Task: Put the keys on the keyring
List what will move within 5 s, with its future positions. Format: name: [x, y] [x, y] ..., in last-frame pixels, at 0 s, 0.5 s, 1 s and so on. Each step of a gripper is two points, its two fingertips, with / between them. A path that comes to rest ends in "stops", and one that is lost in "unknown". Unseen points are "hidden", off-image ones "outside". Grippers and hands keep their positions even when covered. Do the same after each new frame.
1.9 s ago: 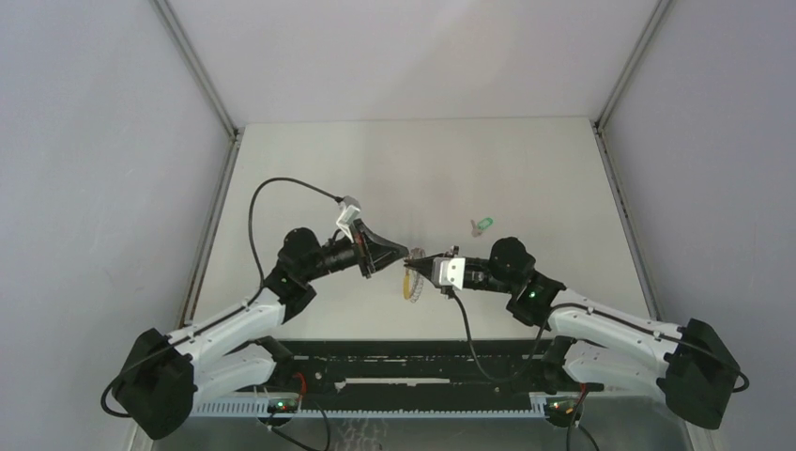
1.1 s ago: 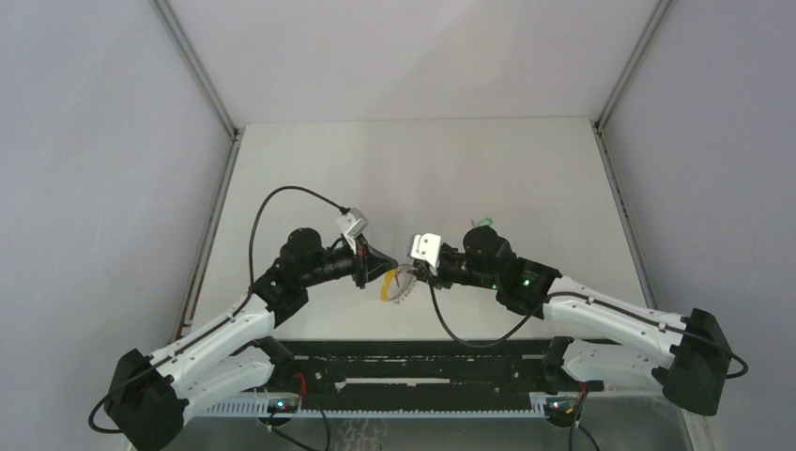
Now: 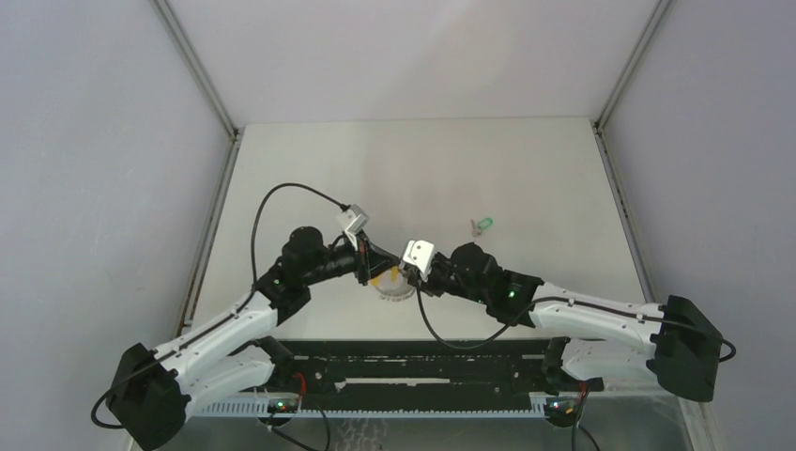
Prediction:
large keyring with yellow sleeve: [393, 283] [386, 279] [394, 284] [401, 281] [410, 279] [408, 273] [403, 282] [402, 278] [401, 278] [406, 273] [405, 270]

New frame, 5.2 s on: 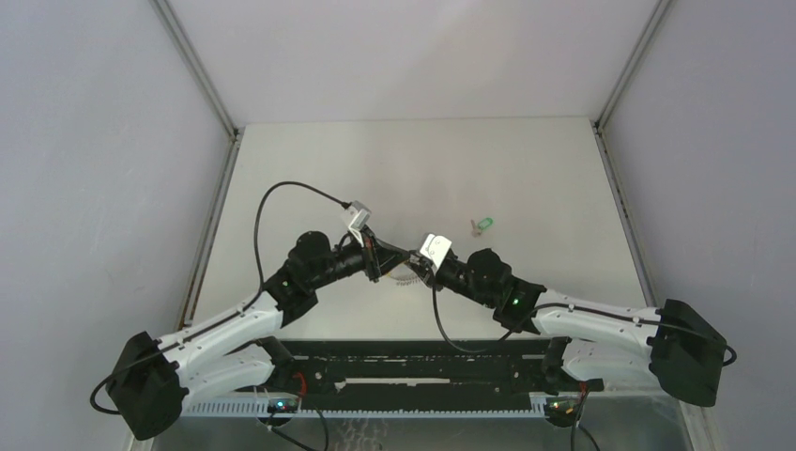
large keyring with yellow sleeve: [404, 269] [402, 270] [416, 274] [421, 270] [418, 271] [411, 266] [411, 262] [411, 260] [410, 260] [404, 236] [391, 231]
key with yellow tag: hidden [398, 264] [406, 265] [415, 261] [418, 255] [411, 254] hidden hidden hidden hidden hidden
robot's left gripper: [409, 254]/[409, 254] [405, 251]/[405, 251] [407, 249]/[407, 249] [414, 249]/[414, 249] [400, 247]/[403, 253] [385, 240]/[392, 254] [394, 254]/[404, 267] [400, 264]/[407, 272] [403, 268]/[403, 268] [388, 238]/[388, 238] [400, 232]/[400, 232]
robot's right gripper: [404, 260]/[408, 252] [408, 255]/[409, 254] [417, 253]/[417, 252] [416, 248]/[417, 247] [417, 246]/[417, 245] [414, 246]/[414, 245] [410, 247]/[410, 246] [412, 241]/[412, 241] [410, 241]/[414, 233] [441, 236]/[464, 215] [457, 235]/[484, 217]

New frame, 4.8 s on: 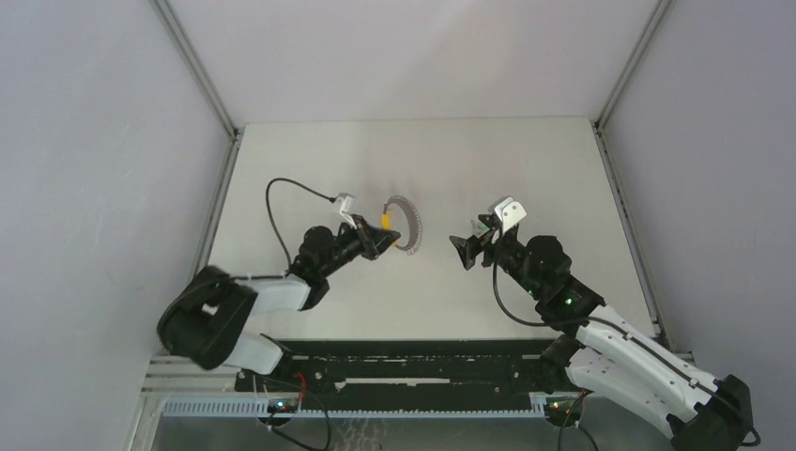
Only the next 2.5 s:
large keyring with yellow sleeve: [402, 224] [380, 238] [380, 249] stops
key with yellow tag: hidden [388, 218] [398, 224] stops
robot's left gripper: [398, 232]/[398, 232] [391, 229]/[395, 228] [357, 240]/[373, 233] [305, 231]/[331, 227] [233, 237]/[268, 230] [239, 240]/[276, 234]
robot's right gripper: [452, 235]/[479, 216] [459, 233]/[489, 217] [469, 228]/[507, 217] [493, 223]/[534, 217] [500, 222]/[541, 218] [501, 221]/[543, 217]

